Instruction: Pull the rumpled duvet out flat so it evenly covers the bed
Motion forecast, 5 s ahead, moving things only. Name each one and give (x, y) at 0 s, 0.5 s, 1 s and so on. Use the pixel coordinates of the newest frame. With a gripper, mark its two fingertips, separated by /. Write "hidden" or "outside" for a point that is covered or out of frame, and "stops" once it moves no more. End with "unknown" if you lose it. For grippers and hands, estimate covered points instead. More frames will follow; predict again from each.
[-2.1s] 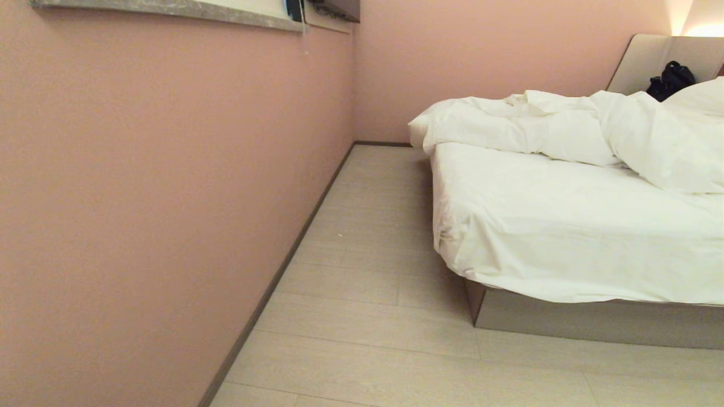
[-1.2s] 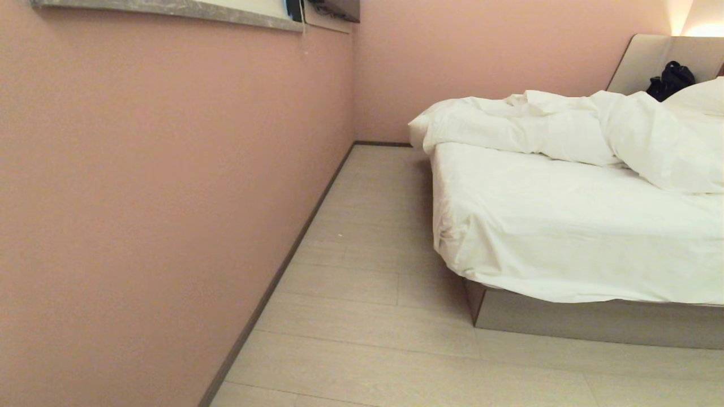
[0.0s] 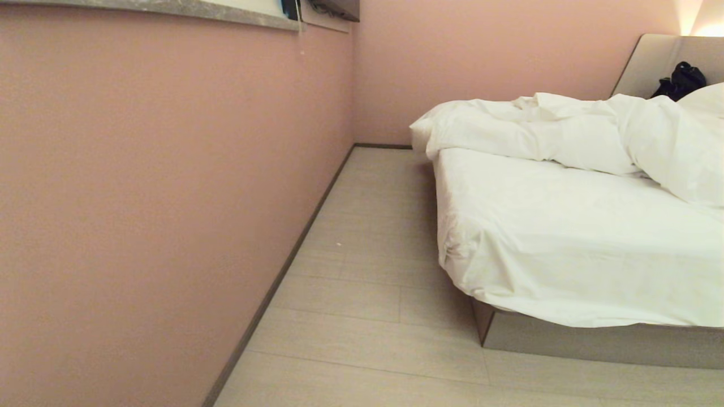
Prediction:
white duvet: (590, 137) (590, 142) (589, 147) (588, 152) (588, 153) (587, 153) (582, 156) (576, 161) (571, 167) (563, 173) (552, 178)

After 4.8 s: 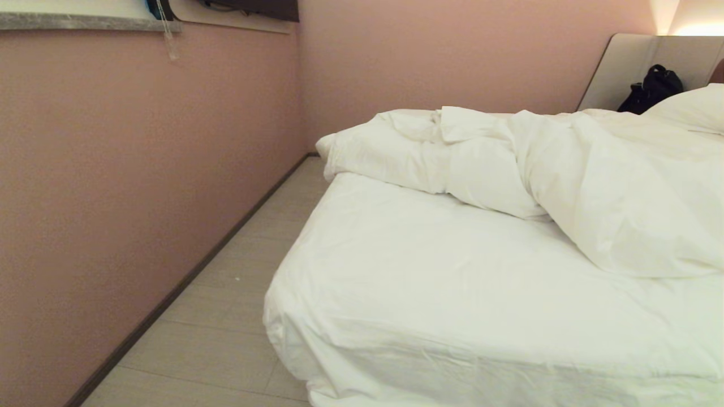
white duvet: (558, 176) (544, 180) (541, 181) (535, 172) (528, 172) (518, 173) (508, 174) (501, 176) (492, 180) stops

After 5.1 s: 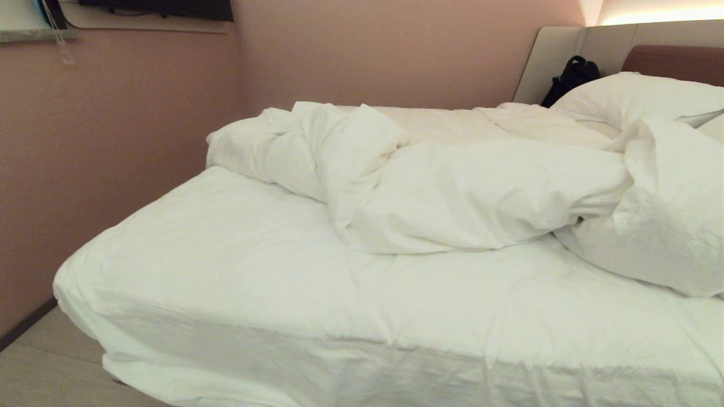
robot's left gripper: outside outside outside outside outside (62, 344)/(64, 344) (168, 238)/(170, 237) (253, 201)/(254, 200) (301, 201)/(302, 201) (321, 187)/(322, 188) (336, 180)/(341, 181)

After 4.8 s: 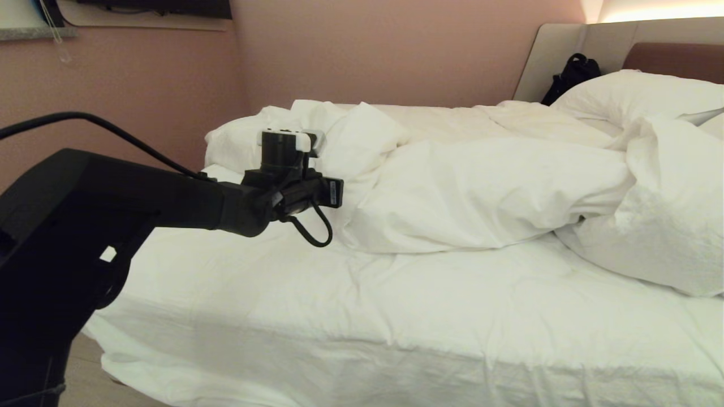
robot's left gripper: (332, 183)/(333, 183) (333, 173)/(355, 179) (345, 164)/(381, 173) (345, 162)/(386, 174) (332, 165)/(373, 179) (324, 165)/(365, 179) (332, 167)/(357, 174) (340, 166)/(342, 166) (335, 163)/(336, 163) (332, 191)/(334, 191) (318, 196)/(320, 196)

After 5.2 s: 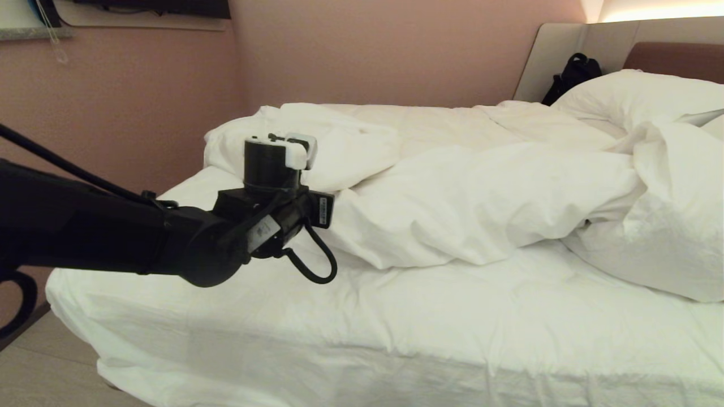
white duvet: (485, 187) (482, 190) (476, 197) (473, 201) (470, 204) (467, 206) (463, 208) (460, 212) (456, 215) (453, 221) (451, 228)
robot's left gripper: (311, 192)/(313, 192) (315, 206)/(317, 206) (315, 241)/(317, 241) (312, 254)/(314, 254) (288, 249)/(291, 250) (273, 257)/(275, 258) (250, 260)/(253, 260) (226, 270)/(229, 271) (223, 282)/(226, 283) (226, 286)/(229, 286) (214, 290)/(248, 298)

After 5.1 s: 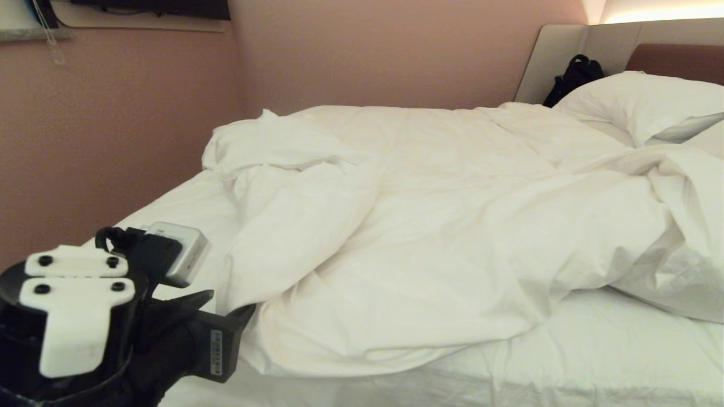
robot's left gripper: (212, 291)/(252, 300) (198, 247)/(266, 250) (143, 199)/(229, 188) (117, 101)/(150, 88) (200, 69)/(202, 68) (260, 108)/(262, 108) (300, 132)/(302, 132) (328, 154)/(329, 155) (334, 160)/(361, 169) (338, 156)/(375, 174) (343, 168)/(383, 188)

